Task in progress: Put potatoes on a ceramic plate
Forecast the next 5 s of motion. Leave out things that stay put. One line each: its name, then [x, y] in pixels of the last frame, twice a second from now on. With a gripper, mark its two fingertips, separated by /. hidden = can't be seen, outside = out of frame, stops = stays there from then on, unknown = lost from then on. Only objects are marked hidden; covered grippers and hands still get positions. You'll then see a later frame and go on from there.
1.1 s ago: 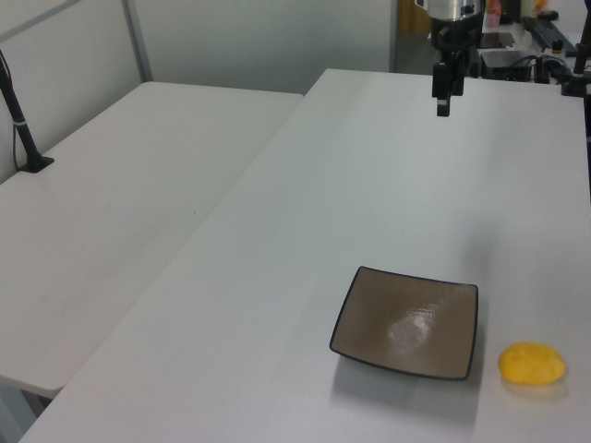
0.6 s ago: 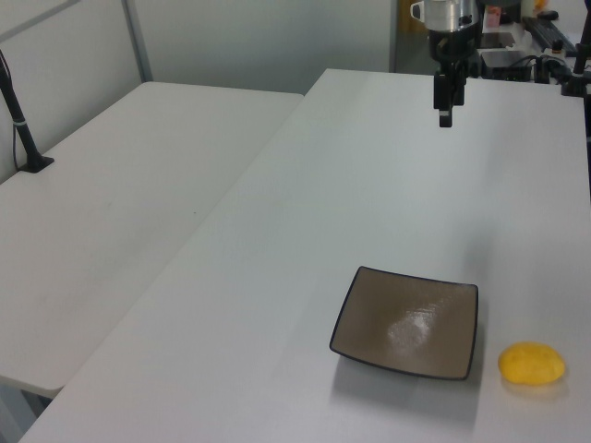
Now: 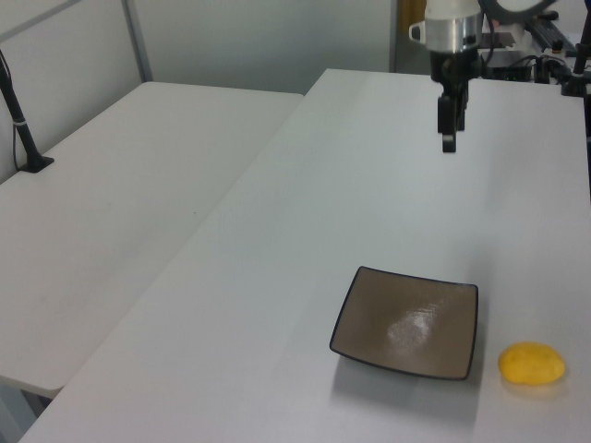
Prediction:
yellow potato: [532, 364] [532, 364] [532, 364] [532, 364] [532, 365] [534, 367] [497, 328] [461, 301] [433, 320] [403, 326] [401, 327]
gripper: [457, 129]/[447, 148] [477, 188]/[479, 214] [505, 252]/[518, 288] [517, 308]/[535, 347] [520, 341]/[540, 382] [524, 353]/[539, 384] [489, 314]/[498, 342] [456, 286]/[458, 310] [445, 287]/[445, 317] [428, 238]/[422, 267] [436, 139]/[421, 163]

